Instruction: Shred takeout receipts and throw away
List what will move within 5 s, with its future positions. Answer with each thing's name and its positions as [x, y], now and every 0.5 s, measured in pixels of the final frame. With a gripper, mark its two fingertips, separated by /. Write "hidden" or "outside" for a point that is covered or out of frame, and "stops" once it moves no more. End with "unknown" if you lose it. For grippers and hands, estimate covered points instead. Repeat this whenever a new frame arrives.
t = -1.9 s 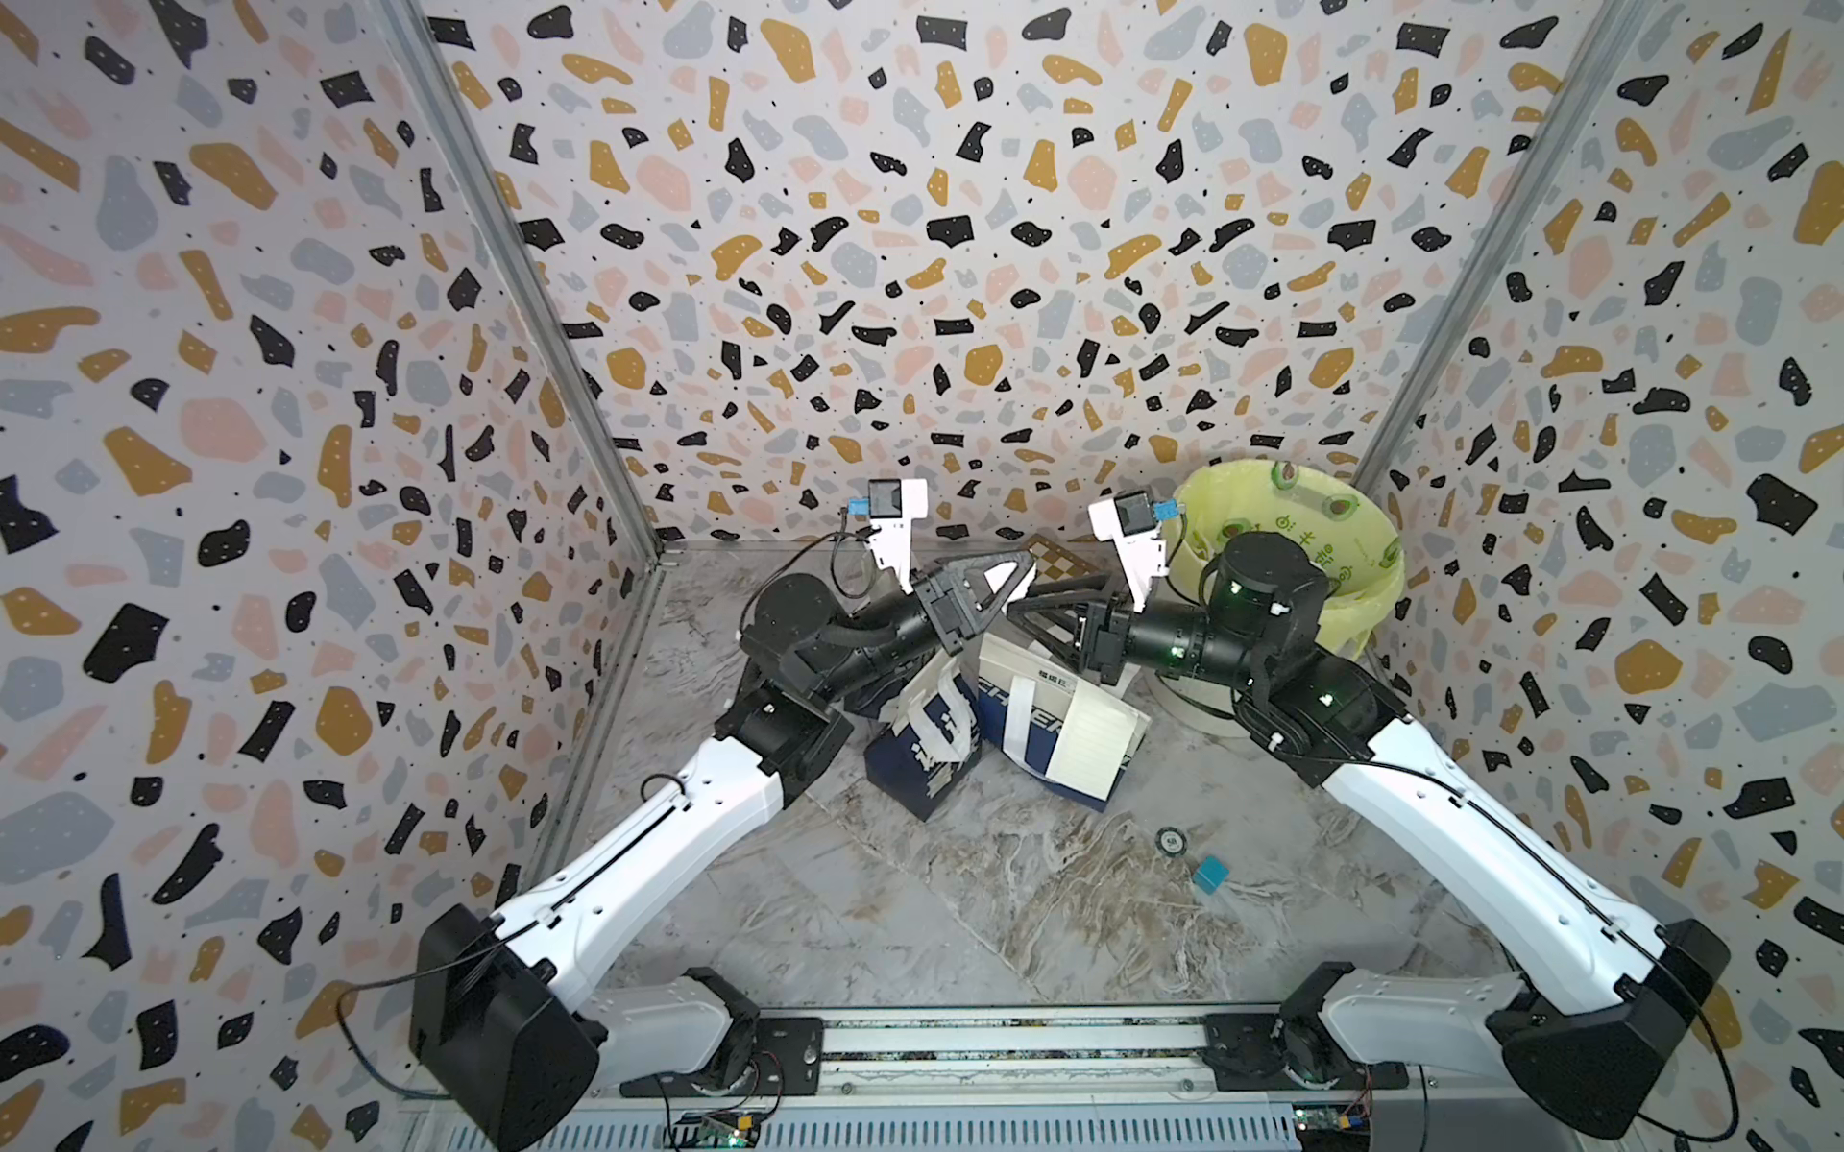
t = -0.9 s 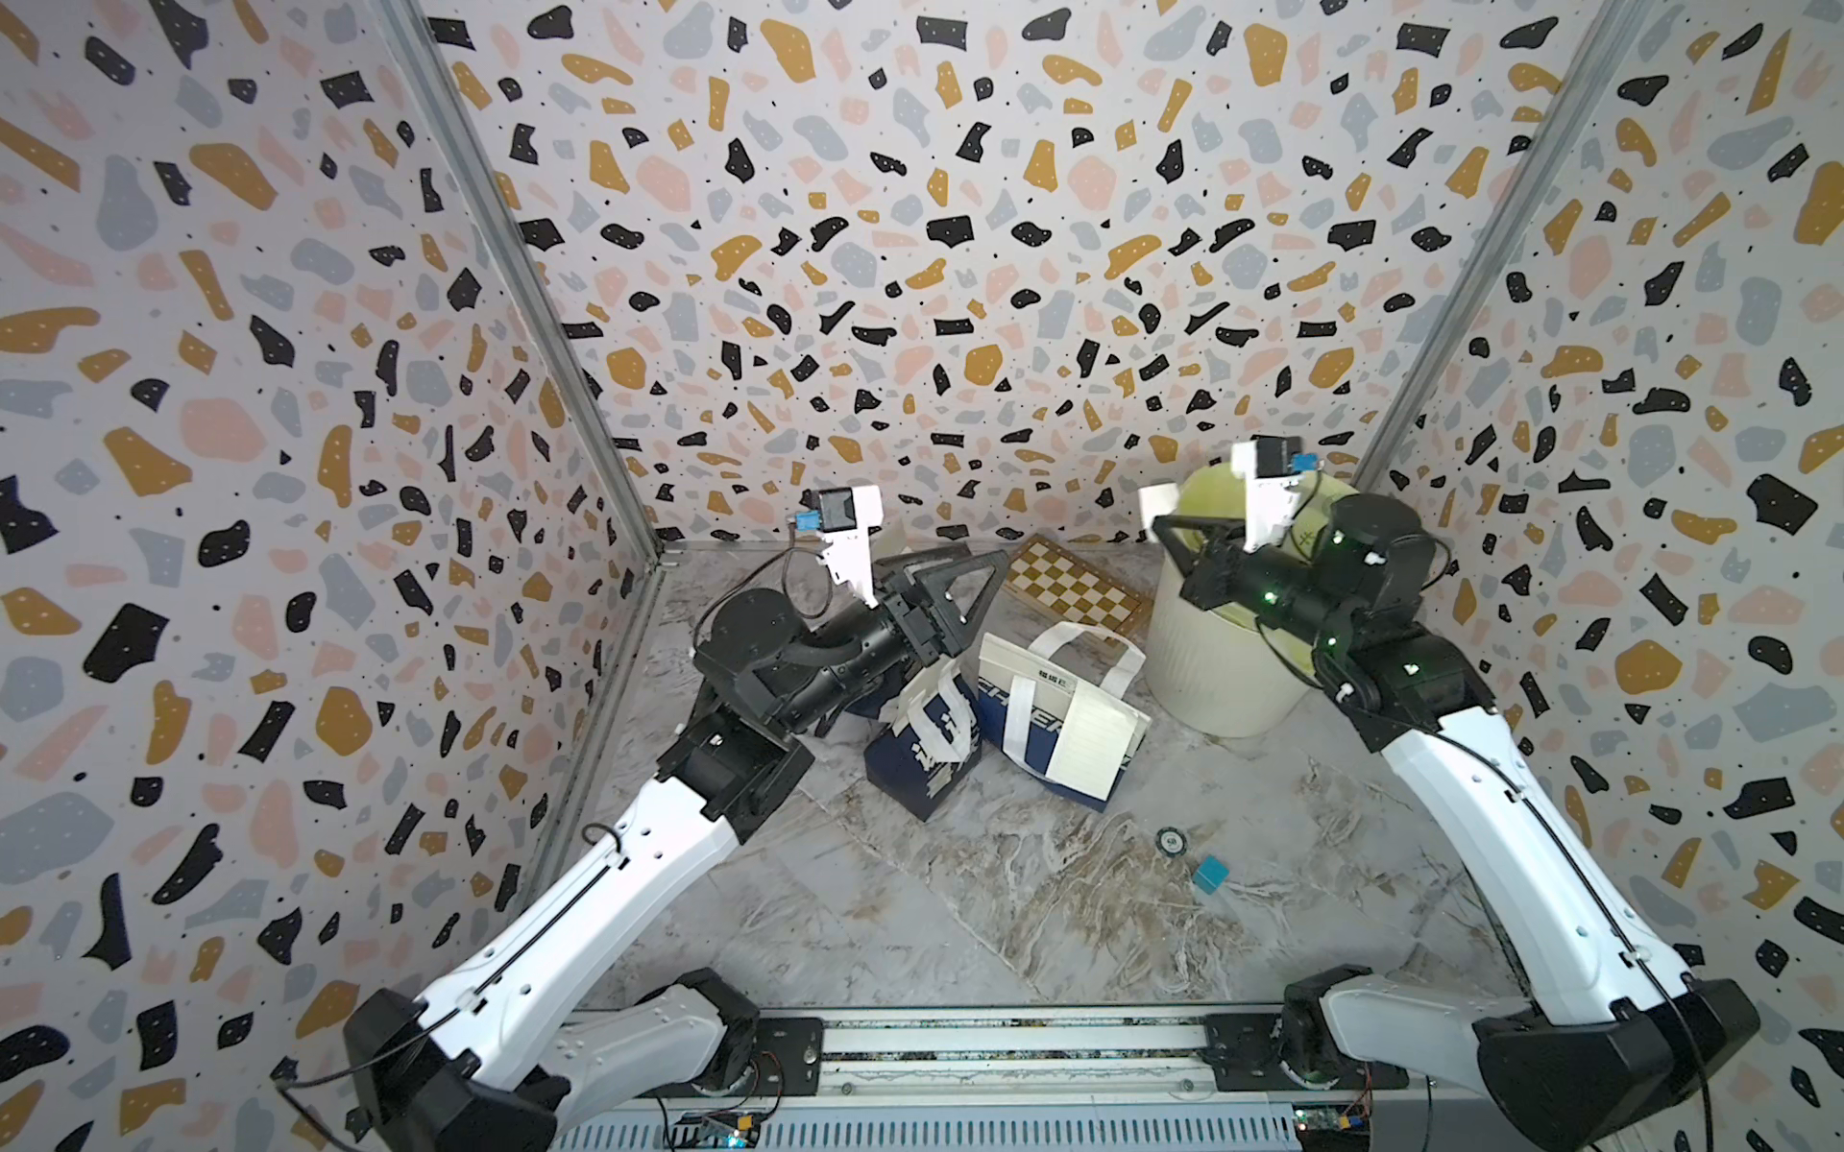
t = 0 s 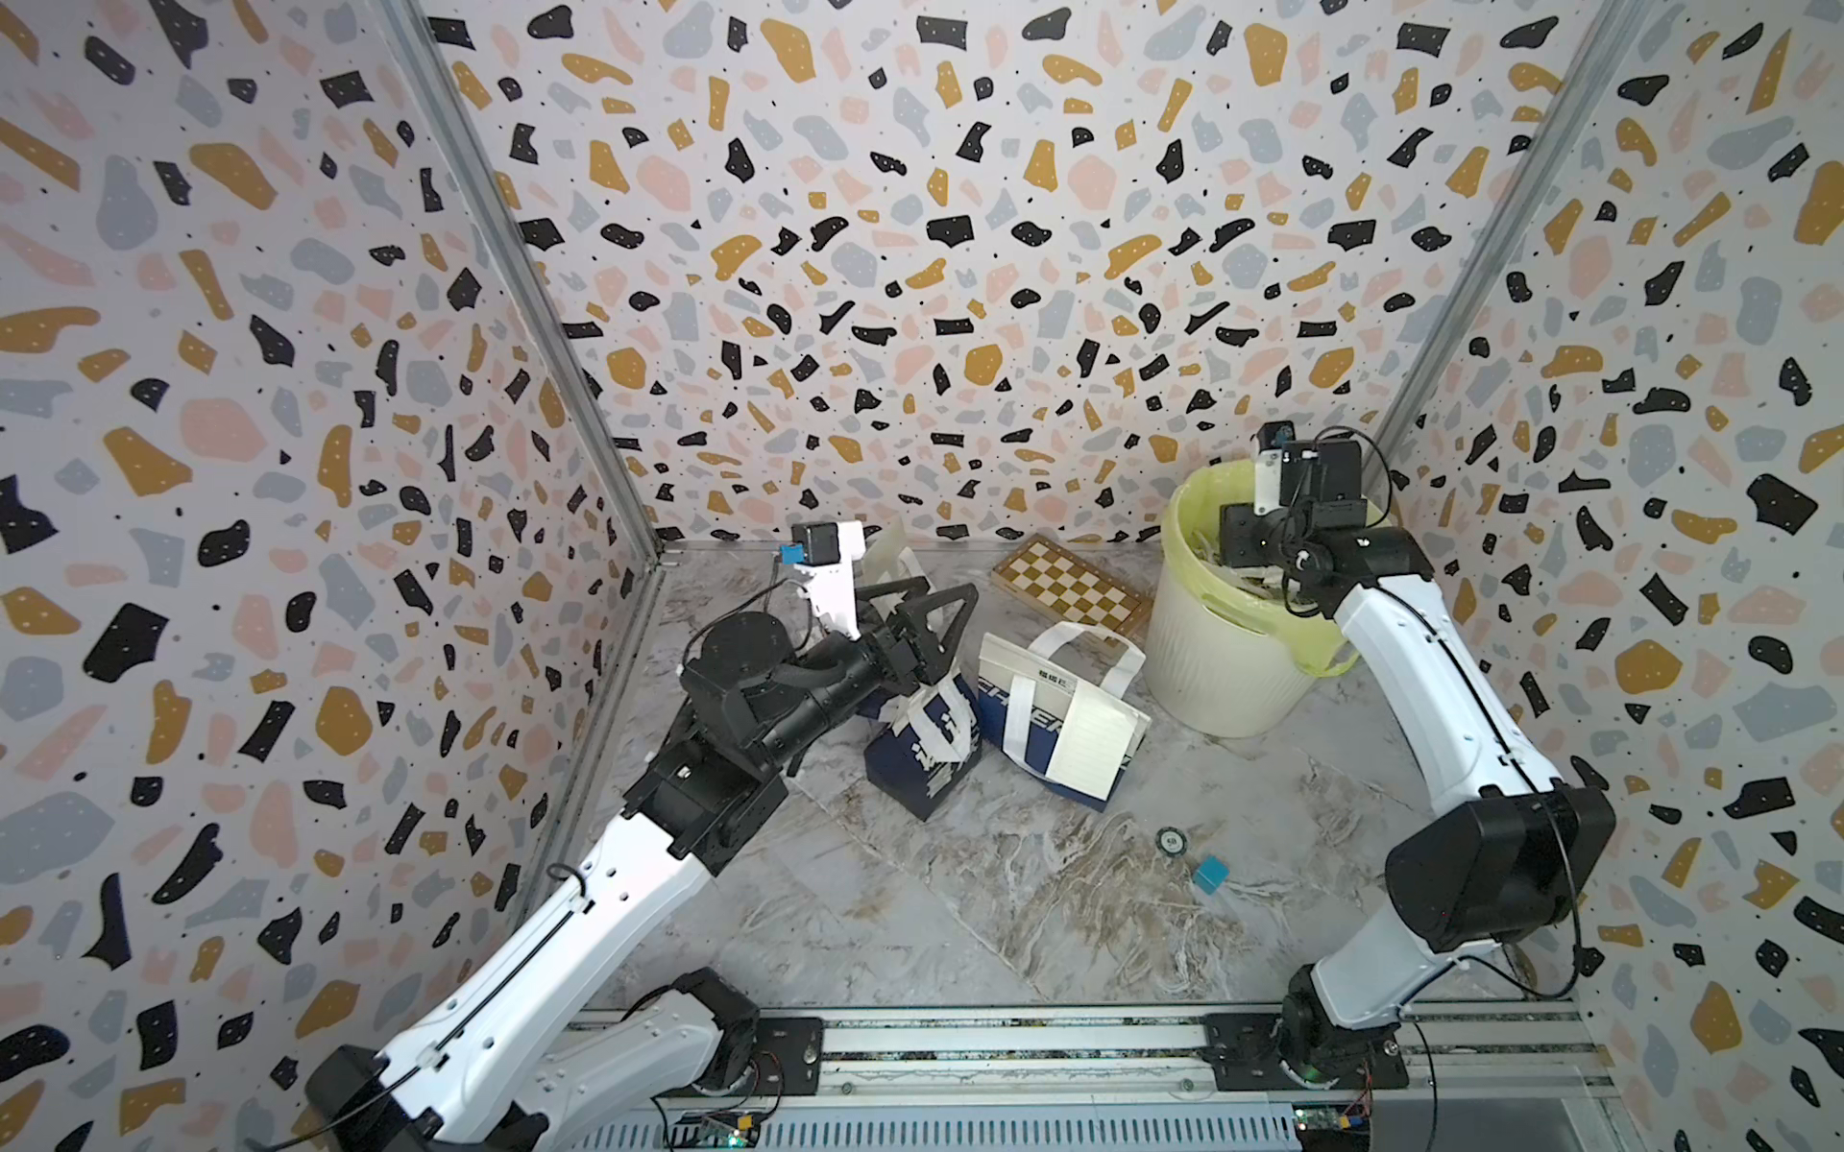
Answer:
blue and cream takeout bag: [1057, 723] [1057, 723] [1057, 723] [1057, 723] [1057, 723] [1051, 714] [1074, 720] [1093, 727] [1104, 732] stops
white paper receipt: [1092, 743] [1092, 743] [1092, 743] [1092, 743] [1092, 743] [1096, 730] [1123, 698] [1131, 679] stops
robot's left gripper: [924, 582]/[970, 590] [932, 590]/[978, 600] [971, 617]/[1016, 653] [1005, 618]/[1032, 689] [1058, 643]/[1058, 696] [1057, 686]/[1056, 697] [1072, 676]/[1072, 678] [1069, 662]/[1070, 663] [1072, 678]/[1073, 680] stops
robot's right gripper: [1224, 517]/[1274, 515] [1272, 510]/[1272, 510] [1172, 595]/[1178, 593] [1160, 660]/[1168, 652] [1152, 708]/[1162, 700] [1146, 692]/[1157, 684] [1147, 690]/[1162, 681] [1165, 677]/[1187, 671] [1149, 688]/[1162, 678] [1157, 681]/[1176, 665] [1145, 691]/[1154, 680]

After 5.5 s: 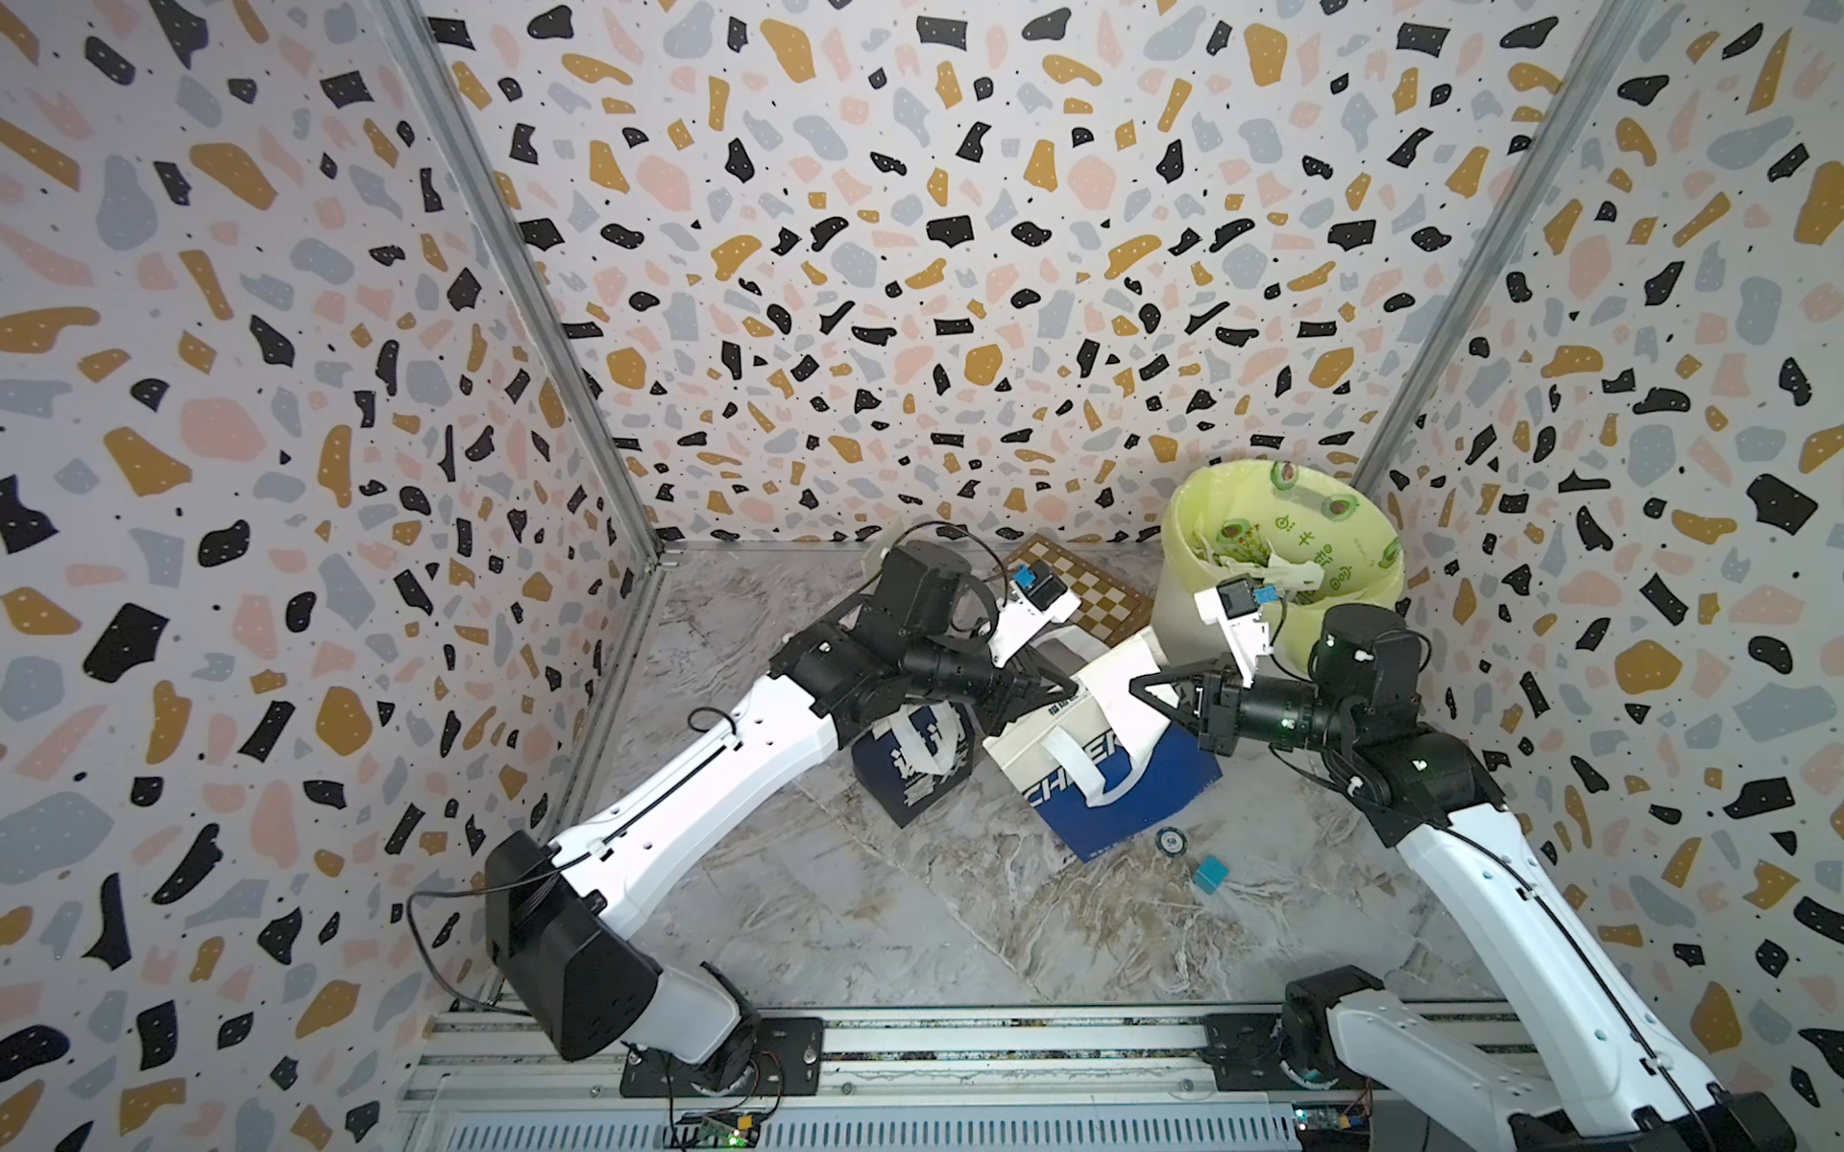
blue and cream takeout bag: [1101, 749] [1090, 750] [1080, 751] [1061, 733] [1069, 745] [1078, 759] [1089, 769] [1098, 884] [1103, 907] stops
white paper receipt: [1126, 688] [1166, 671] [1205, 654] [1213, 646] [1215, 636] [1201, 589] [1176, 553] [1153, 553] [1152, 559] [1113, 604] [1094, 663]
robot's left gripper: [1074, 693]/[1075, 694] [1072, 708]/[1073, 709] [1062, 693]/[1063, 694] [1058, 679]/[1058, 681] [1056, 664]/[1075, 704] [1052, 600]/[1091, 654] [1104, 570]/[1135, 604] [1133, 566]/[1138, 574] [1136, 561]/[1137, 562] [1103, 590]/[1104, 591] [1088, 679]/[1088, 681]
robot's right gripper: [1127, 684]/[1127, 684] [1093, 679]/[1093, 679] [1197, 623]/[1198, 623] [1213, 631]/[1213, 631] [1214, 624]/[1215, 624] [1214, 590]/[1214, 590] [1185, 551]/[1185, 551] [1162, 550]/[1162, 550] [1157, 548]/[1157, 548] [1152, 572]/[1199, 534] [1116, 653]/[1139, 603]

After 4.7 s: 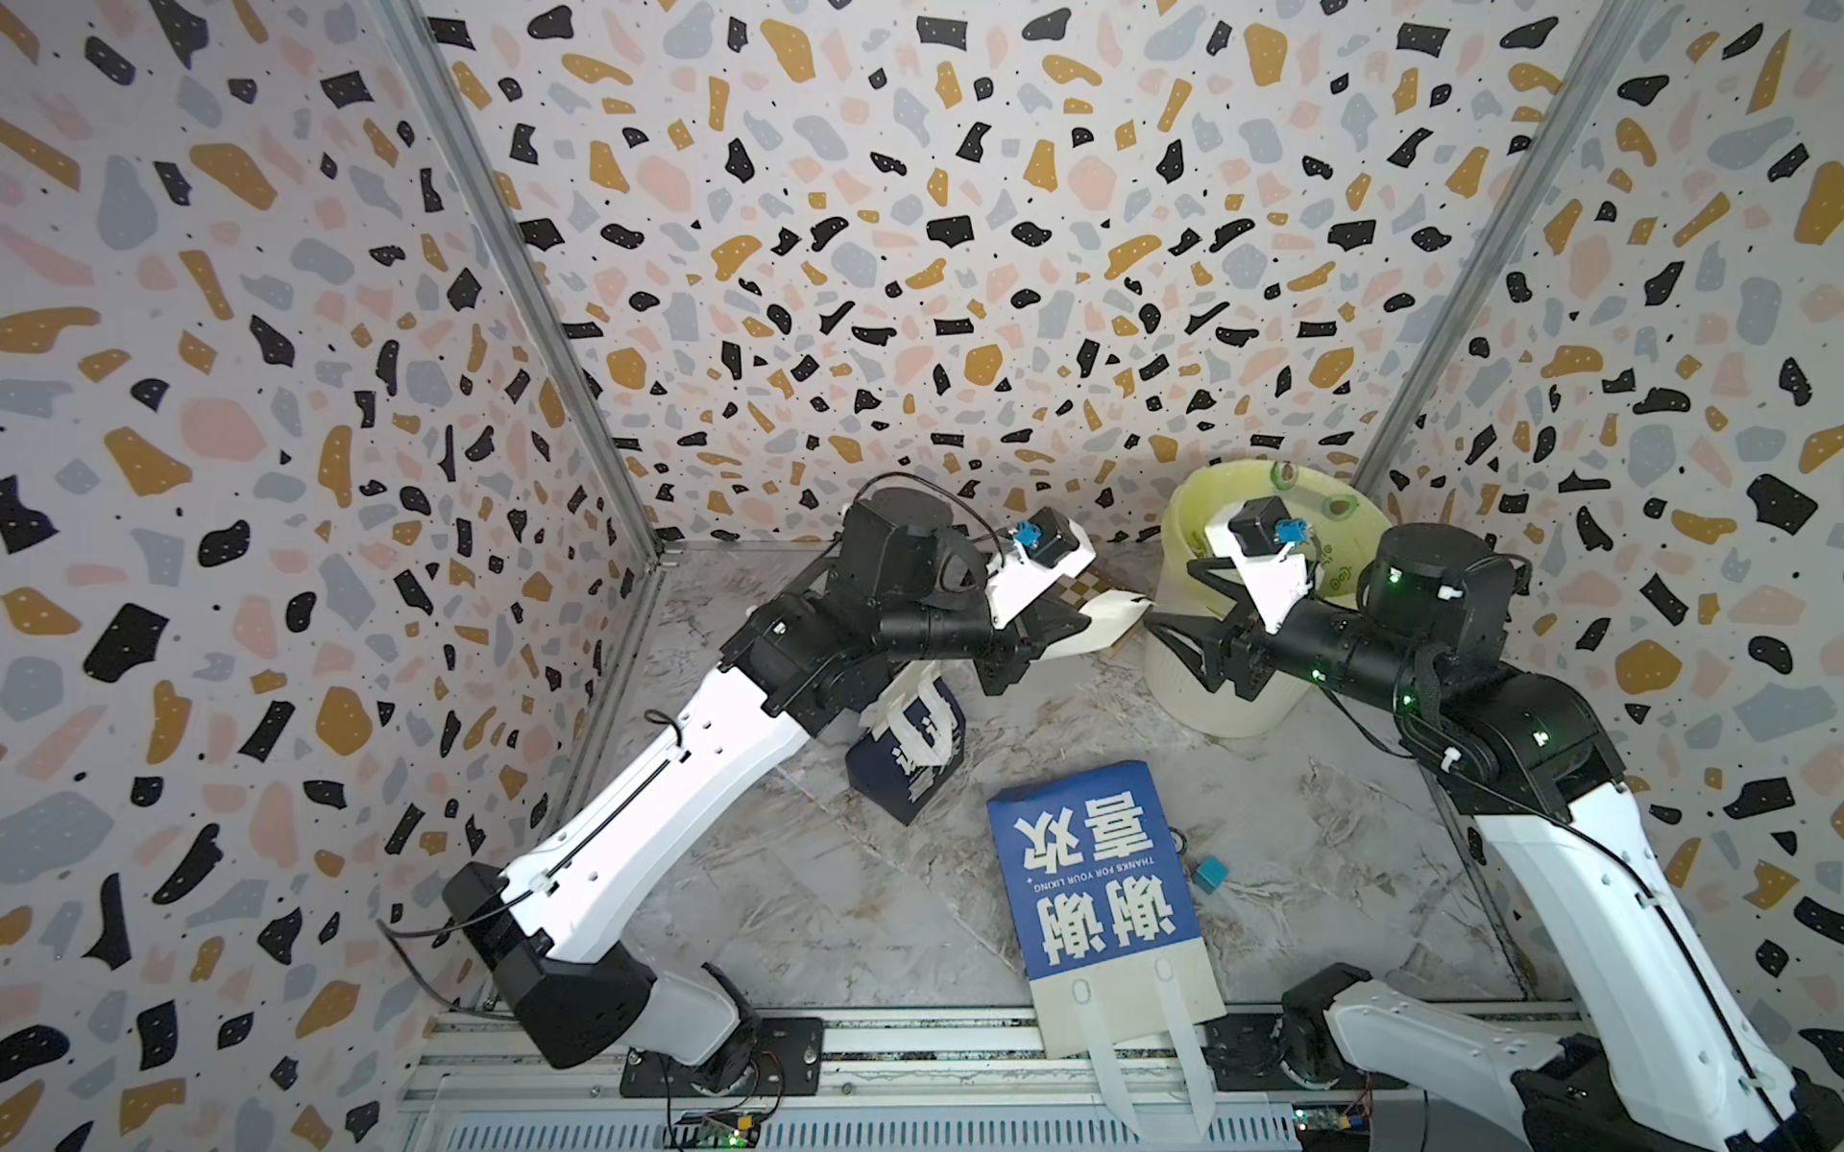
white paper receipt: [1098, 622] [1092, 691] [1092, 697] [1085, 715] [1079, 734] [1100, 715] [1083, 642] [1089, 619] [1109, 611] [1158, 537] [1161, 479]
robot's left gripper: [1086, 624]/[1087, 625] [1092, 690]/[1092, 692] [1092, 695]/[1092, 697] [1093, 696]/[1093, 698] [1095, 726]/[1095, 729] [1090, 704]/[1090, 705] [1074, 635]/[1074, 637] [1080, 613]/[1081, 614] [1103, 605]/[1104, 606] [1169, 505]/[1170, 505] [1166, 478]/[1167, 478]
robot's right gripper: [1140, 616]/[1182, 568] [1093, 667]/[1106, 625] [1093, 679]/[1099, 653] [1091, 677]/[1091, 676] [1078, 748]/[1078, 747] [1096, 766]/[1096, 766] [1196, 570]/[1196, 570] [1260, 477]/[1302, 492] [1261, 484]/[1313, 493] [1239, 453]/[1279, 439] [1250, 453]/[1284, 453]

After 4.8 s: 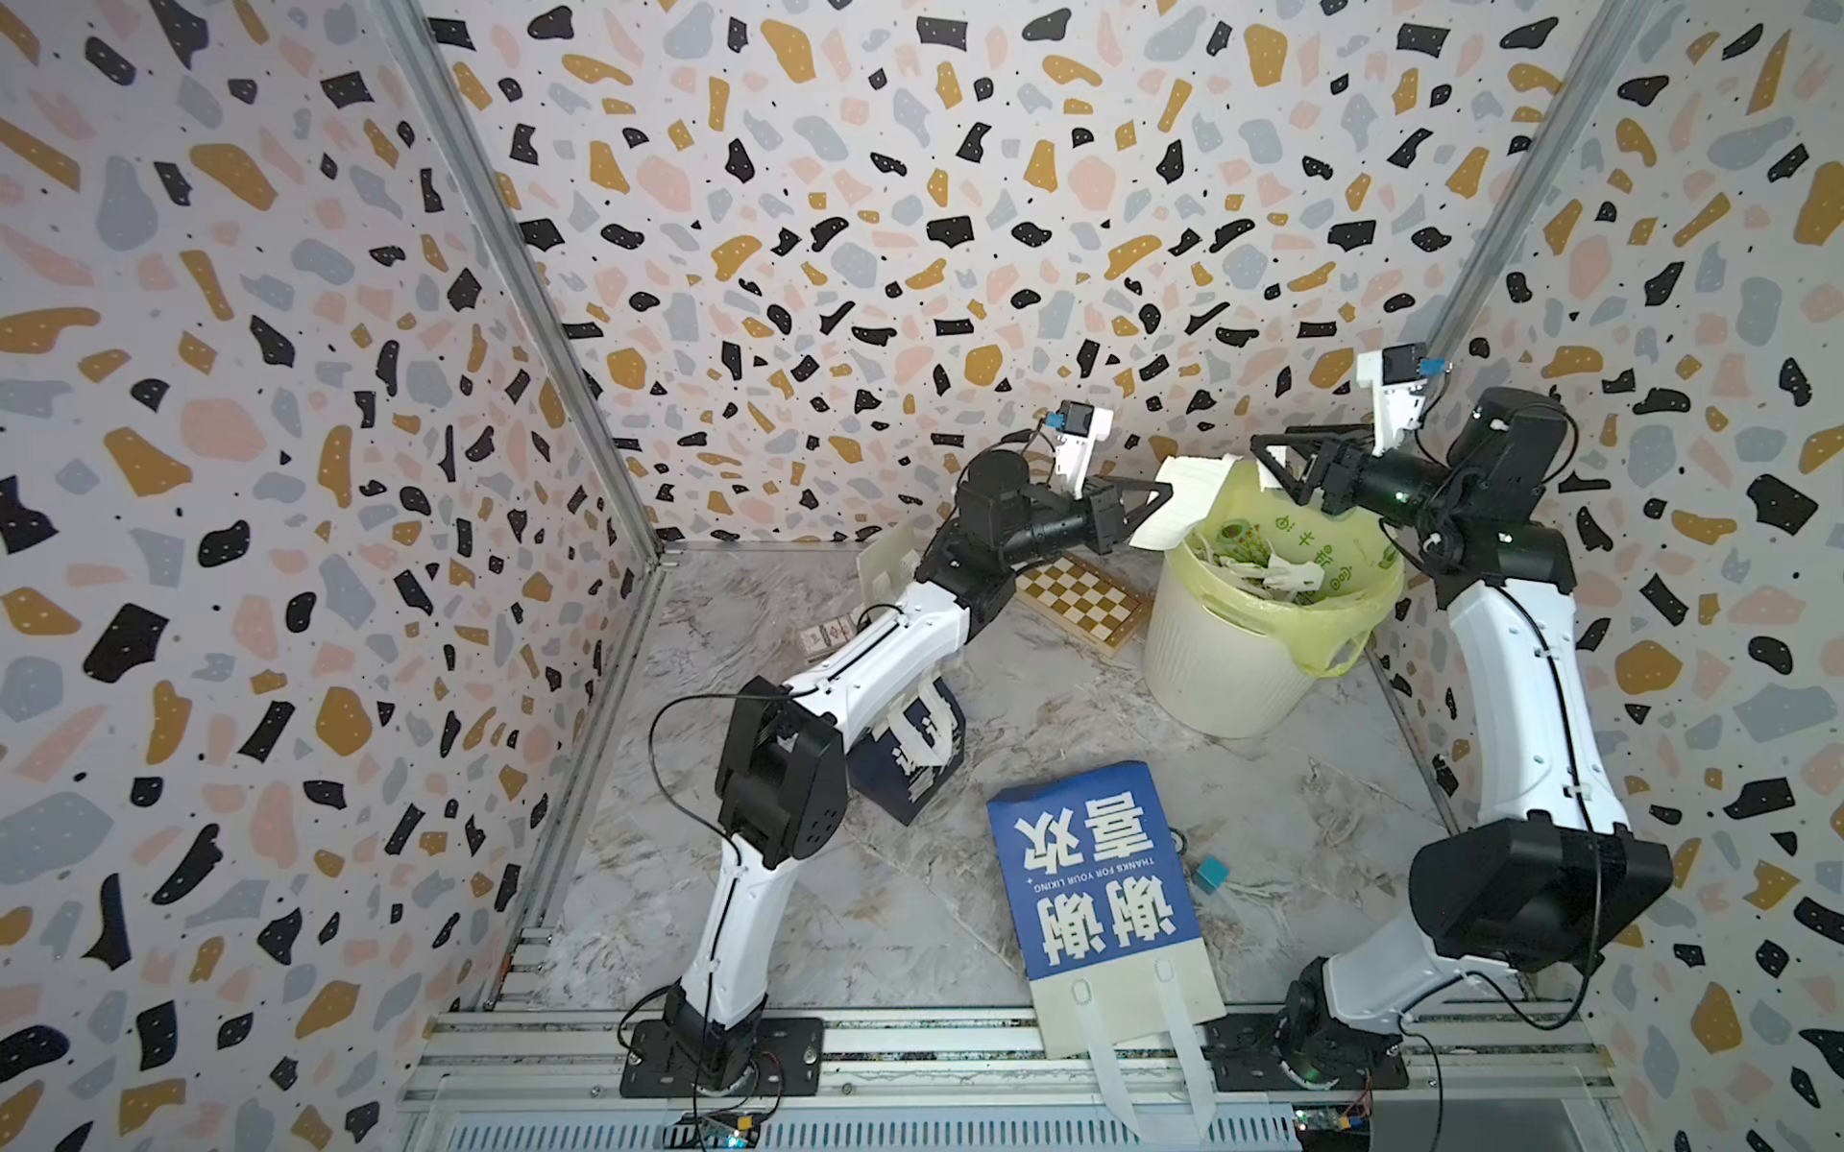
white paper receipt: [1184, 498] [1126, 449] [1085, 446] [1062, 457] [1113, 465] [1170, 484] [1170, 504] [1165, 517] [1180, 507] [1226, 488] [1207, 503]
white bin with yellow-green liner: [1268, 593] [1266, 593] [1247, 595] [1181, 605] stops
wooden chessboard: [1075, 593] [1075, 593] [1071, 593] [1041, 589] stops
robot's left gripper: [1174, 491]/[1175, 491] [1116, 440]/[1117, 440] [1070, 442]/[1071, 443] [1037, 452]/[1038, 452] [1100, 462]/[1101, 462] [1157, 472]/[1158, 472] [1165, 490]/[1165, 490] [1169, 488]/[1169, 488] [1162, 494]/[1163, 494] [1139, 505]/[1171, 511] [1171, 499]/[1197, 517]
robot's right gripper: [1251, 442]/[1281, 432] [1169, 496]/[1207, 500] [1126, 531]/[1158, 538] [1056, 554]/[1080, 562] [1196, 468]/[1223, 469] [1191, 445]/[1221, 440] [1167, 467]/[1172, 465] [1150, 495]/[1150, 495] [1154, 506]/[1154, 506] [1220, 458]/[1220, 458] [1207, 461]/[1208, 461]

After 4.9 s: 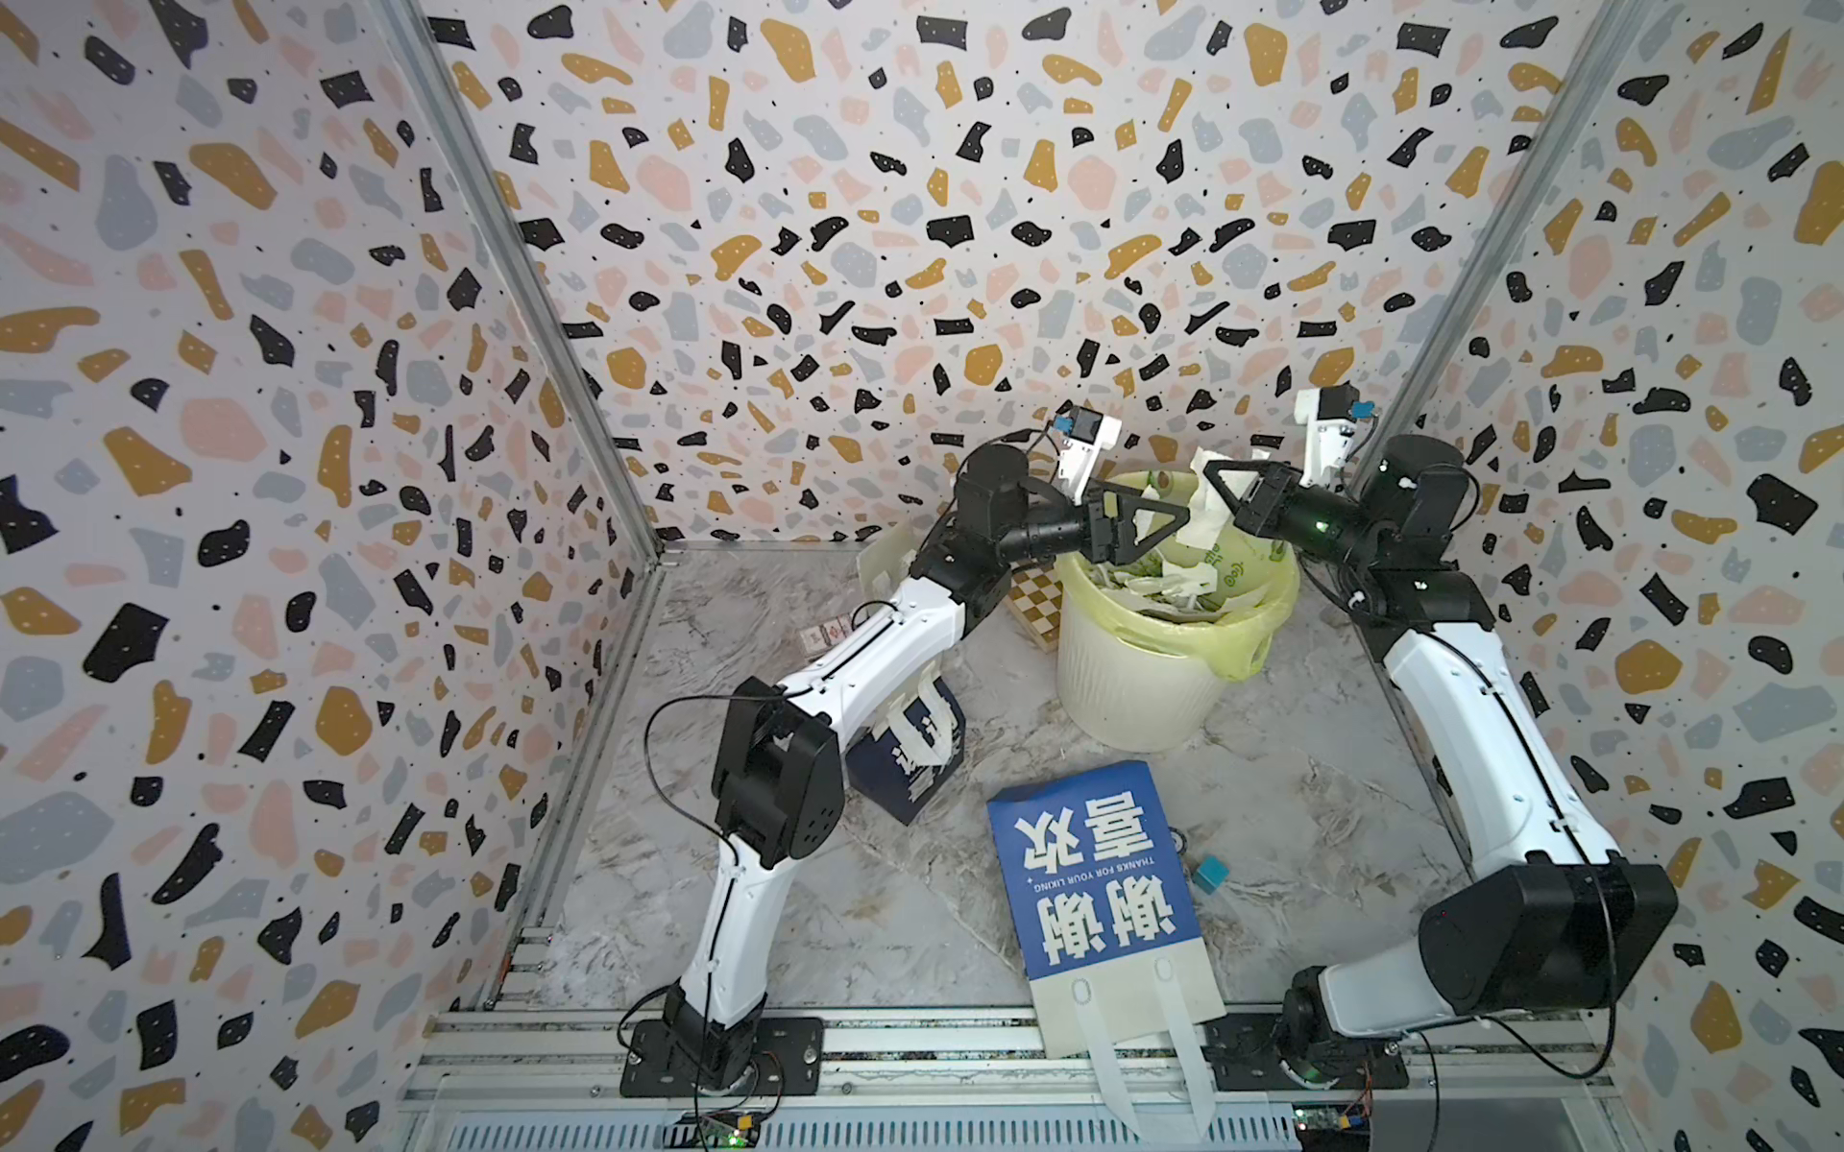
white paper receipt: [1210, 504] [1196, 498] [1206, 500] [1217, 501] [1208, 525] [1195, 555] [1181, 567] [1181, 560] [1194, 556] stops
robot's left gripper: [1164, 503]/[1193, 520] [1186, 512]/[1199, 521] [1192, 507]/[1193, 508] [1189, 523]/[1190, 523] [1167, 513]/[1207, 520] [1166, 497]/[1193, 495] [1172, 484]/[1196, 478] [1172, 484]/[1197, 478] [1137, 507]/[1180, 537] [1178, 525]/[1202, 555] [1193, 526]/[1209, 548]
robot's right gripper: [1208, 464]/[1208, 464] [1193, 462]/[1193, 462] [1153, 480]/[1153, 480] [1186, 468]/[1186, 468] [1207, 501]/[1235, 503] [1189, 518]/[1214, 512] [1145, 525]/[1168, 524] [1153, 513]/[1153, 513] [1179, 510]/[1217, 526] [1191, 493]/[1215, 527] [1187, 485]/[1206, 523]

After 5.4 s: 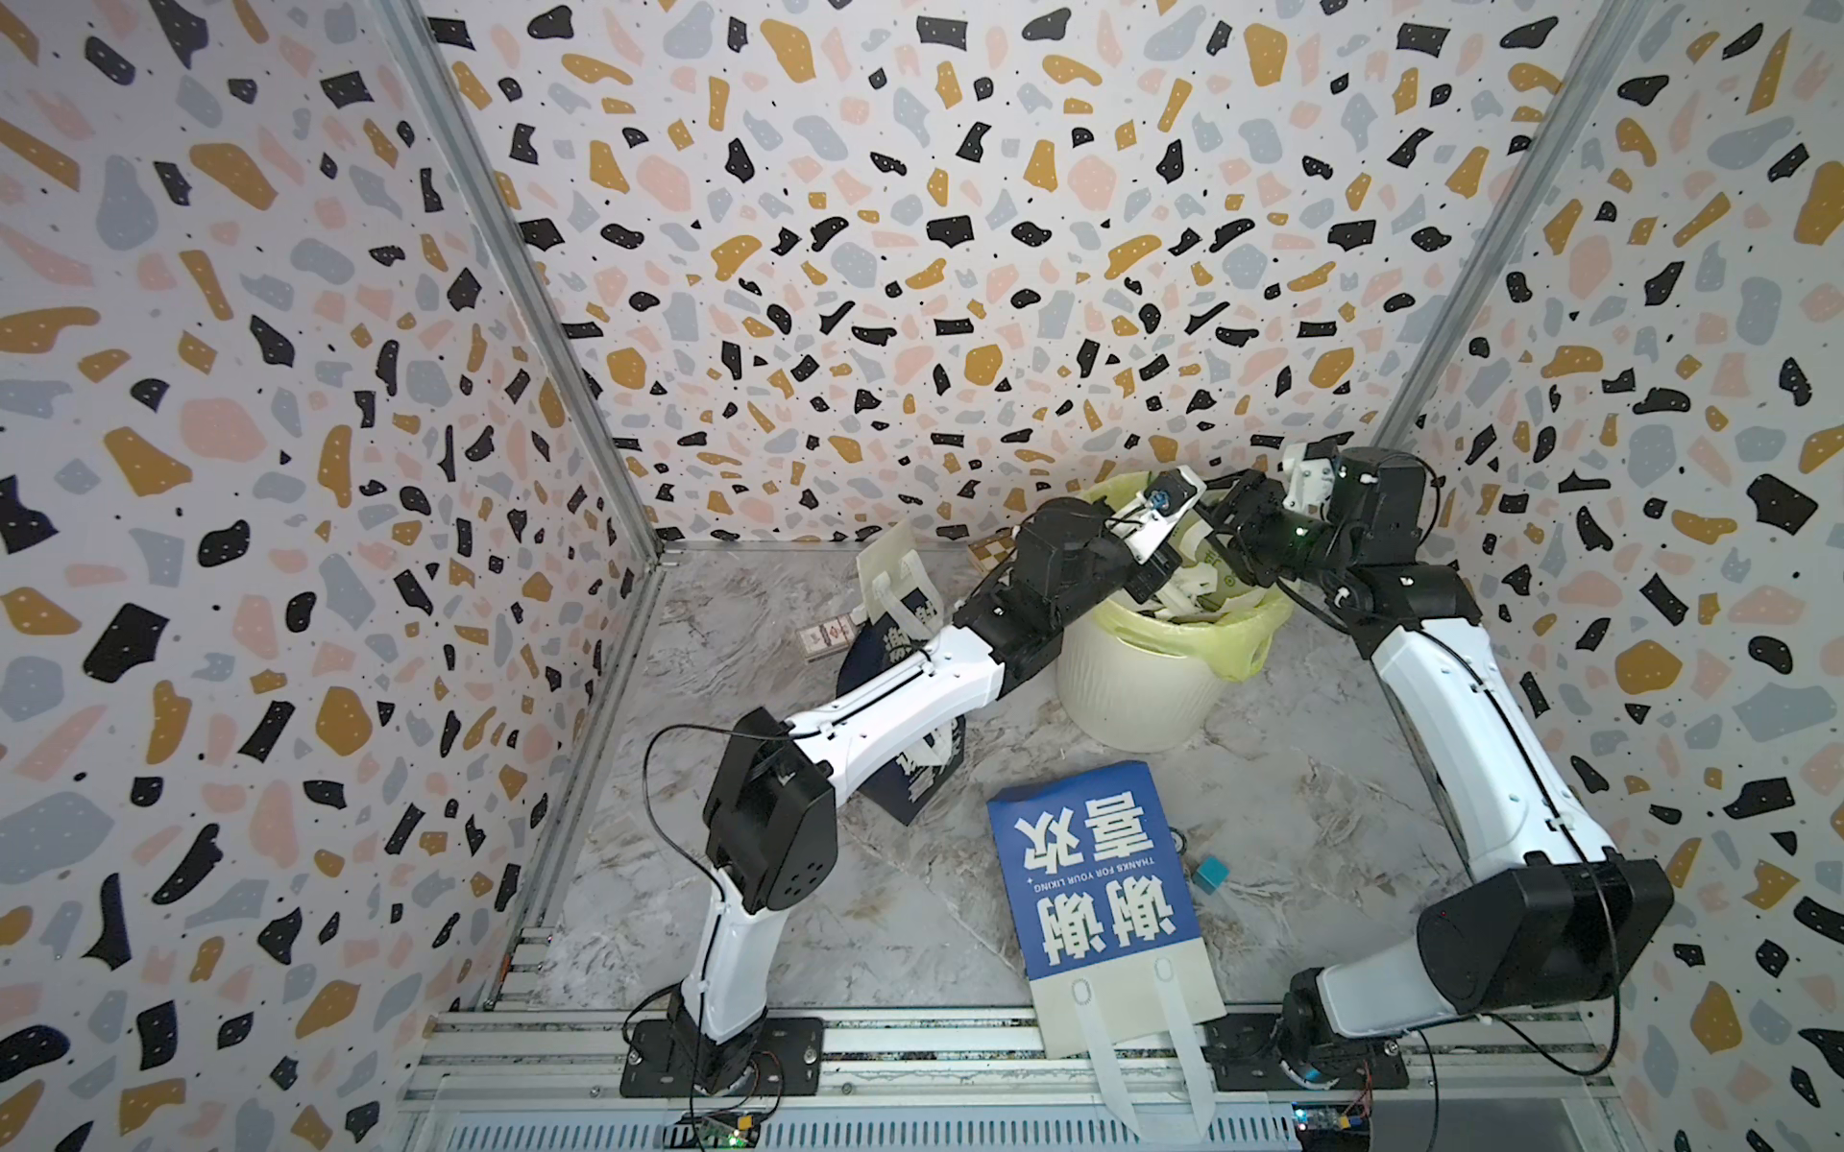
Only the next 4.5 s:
robot's left gripper: [1190, 510]/[1192, 511] [1178, 523]/[1212, 569] [1200, 536]/[1216, 556] [1185, 521]/[1187, 522] [1164, 495]/[1221, 561] [908, 441]/[1003, 472] [683, 685]/[771, 674] [708, 733]/[785, 725] stops
robot's right gripper: [1184, 486]/[1201, 523] [1216, 460]/[1236, 503] [1196, 469]/[1212, 513] [1269, 469]/[1287, 516] [1360, 468]/[1399, 512] [1378, 595]/[1437, 634] [1328, 673]/[1385, 708] [1238, 702]/[1297, 715] [1204, 708]/[1275, 709] [1198, 707]/[1268, 704]

